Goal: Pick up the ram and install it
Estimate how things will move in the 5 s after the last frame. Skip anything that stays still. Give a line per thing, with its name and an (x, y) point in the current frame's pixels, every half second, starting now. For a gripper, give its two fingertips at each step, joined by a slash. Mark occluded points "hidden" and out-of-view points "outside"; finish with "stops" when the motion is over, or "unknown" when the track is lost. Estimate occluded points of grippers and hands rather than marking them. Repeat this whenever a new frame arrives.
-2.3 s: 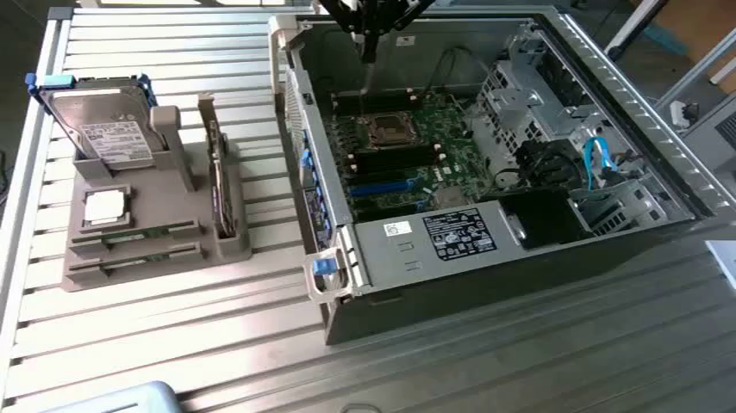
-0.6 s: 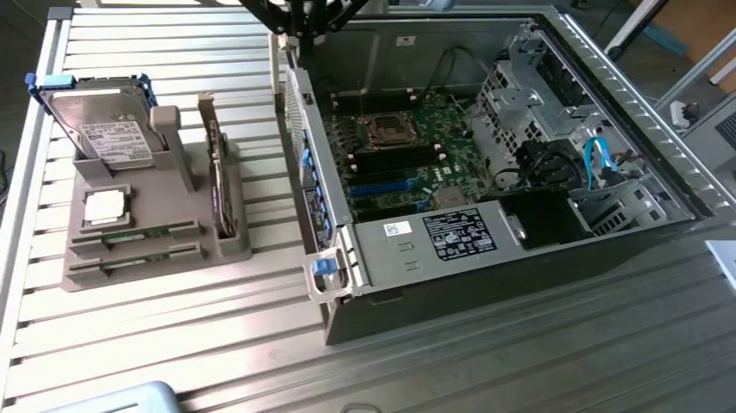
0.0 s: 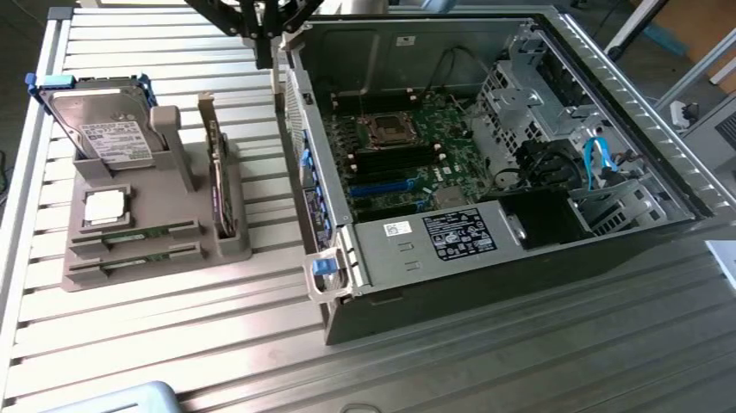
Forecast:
gripper: (269, 62)/(268, 62) (235, 64)/(234, 64) (204, 65)/(203, 65) (172, 67)/(171, 67) (140, 69)/(139, 69) (107, 71)/(106, 71) (97, 71)/(96, 71) (96, 82)/(95, 82) (94, 94)/(94, 94) (93, 103)/(92, 103) (91, 122)/(90, 123)

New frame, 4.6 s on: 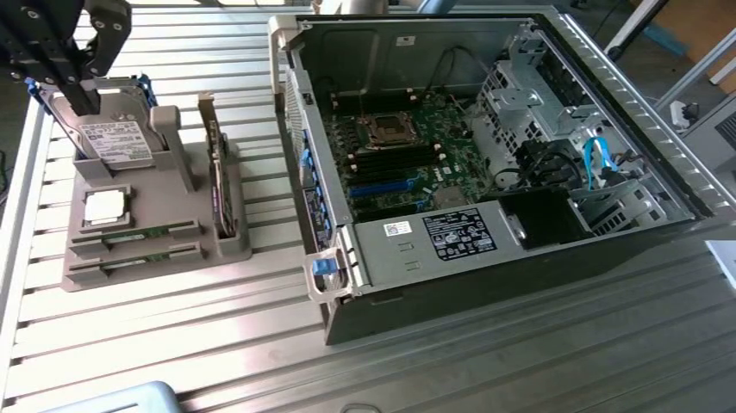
gripper: (93, 105)/(92, 105) (90, 125)/(90, 125) (87, 152)/(86, 152) (85, 170)/(84, 170) (85, 170)/(84, 170) (85, 170)/(84, 170) (86, 173)/(85, 173) (94, 185)/(93, 186) (100, 194)/(99, 194) stops

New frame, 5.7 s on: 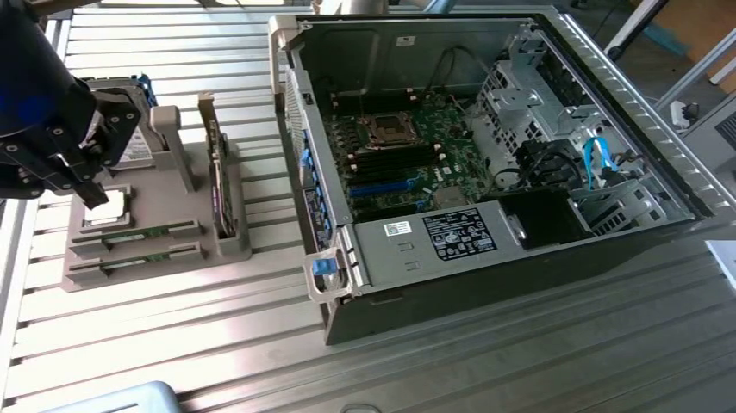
gripper: (98, 197)/(97, 197) (97, 198)/(97, 198) (97, 199)/(96, 199) (96, 201)/(95, 201) (95, 202)/(95, 203) (94, 203)/(94, 204) (94, 205)/(93, 206) stops

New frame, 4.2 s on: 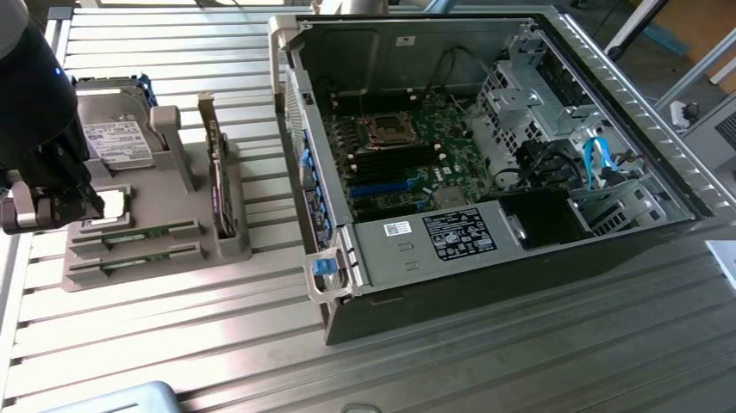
gripper: (92, 210)/(92, 211) (92, 210)/(92, 211) (92, 208)/(92, 213) (92, 198)/(91, 223) (95, 202)/(93, 227) (101, 211)/(100, 236) (105, 217)/(105, 241) (108, 221)/(109, 245) (112, 226)/(113, 249) (115, 230)/(116, 253) (121, 236)/(122, 258)

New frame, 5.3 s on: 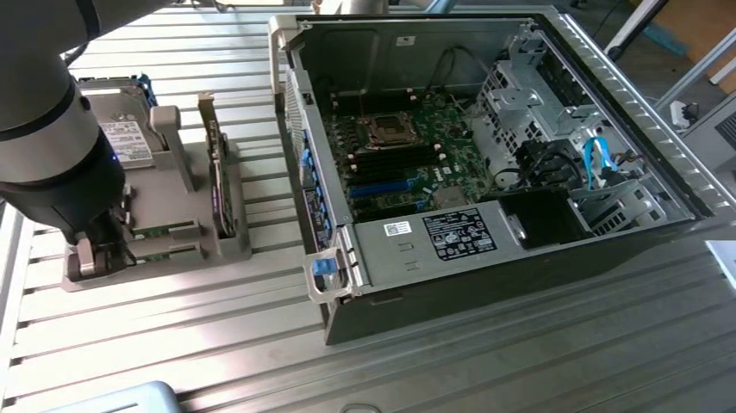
gripper: (124, 239)/(125, 261) (128, 243)/(129, 265) (132, 245)/(133, 266) (134, 247)/(135, 268) (137, 249)/(138, 269) (139, 250)/(140, 270) (139, 250)/(140, 270) (139, 259)/(140, 261) stops

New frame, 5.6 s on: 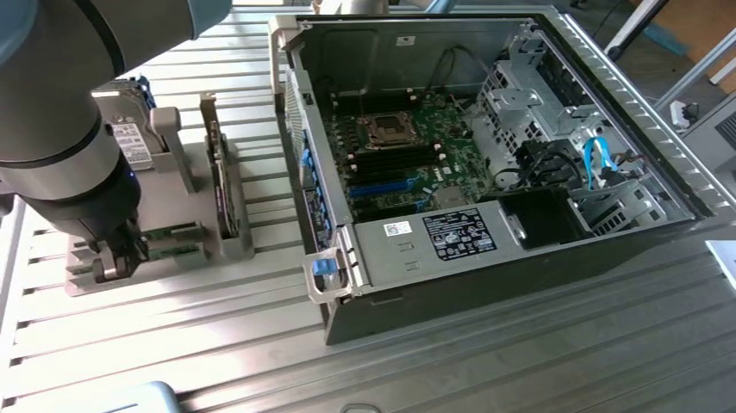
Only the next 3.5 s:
green RAM stick: (133, 258) (129, 253) (124, 247) (120, 242) (114, 235) (108, 228) (98, 216) (89, 204)
gripper: (136, 254)/(136, 256) (133, 250)/(133, 252) (128, 243)/(128, 244) (125, 237)/(125, 239) (121, 230)/(121, 232) (115, 223)/(115, 225) (106, 210)/(106, 212) (95, 195)/(95, 197)

